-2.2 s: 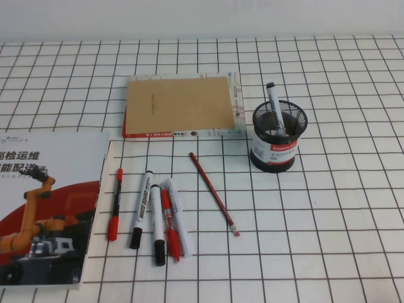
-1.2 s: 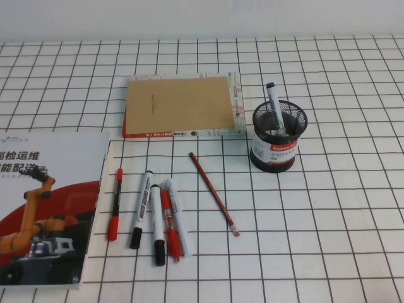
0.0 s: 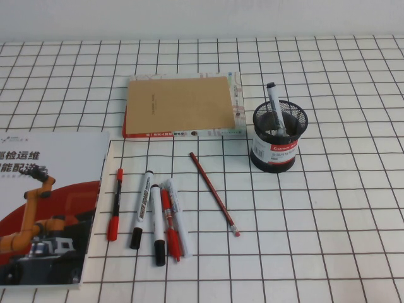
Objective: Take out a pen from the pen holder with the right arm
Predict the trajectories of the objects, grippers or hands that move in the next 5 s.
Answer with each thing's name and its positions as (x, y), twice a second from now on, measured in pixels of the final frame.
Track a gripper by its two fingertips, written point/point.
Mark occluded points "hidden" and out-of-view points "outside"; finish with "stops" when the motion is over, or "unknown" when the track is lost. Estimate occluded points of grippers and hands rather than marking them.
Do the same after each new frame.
white marker with black cap: (278, 119) (278, 119) (278, 119) (278, 119) (278, 119) (278, 119) (278, 119) (278, 119) (279, 119) (284, 107) (298, 86)
black robot gripper: outside outside outside (302, 153)/(301, 130) (267, 139)/(268, 112) (254, 129)/(259, 101) (248, 121)/(257, 92) (246, 122)/(257, 94) (246, 123)/(256, 108) (251, 98)/(260, 91) (272, 59)/(278, 50)

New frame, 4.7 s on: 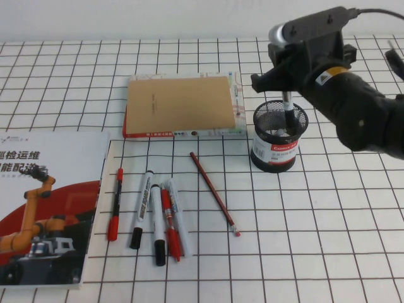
white marker with black cap: (287, 99) (306, 77) (261, 138) (217, 200) (202, 212) (195, 213) (188, 213) stops
black robot gripper: (253, 82)/(263, 76) (284, 43)/(288, 33) (237, 101)/(234, 88) (191, 158)/(180, 142) (177, 172)/(166, 157) (173, 175)/(162, 163) (170, 177)/(158, 166) (179, 145)/(167, 136) (227, 138)/(218, 126) outside outside

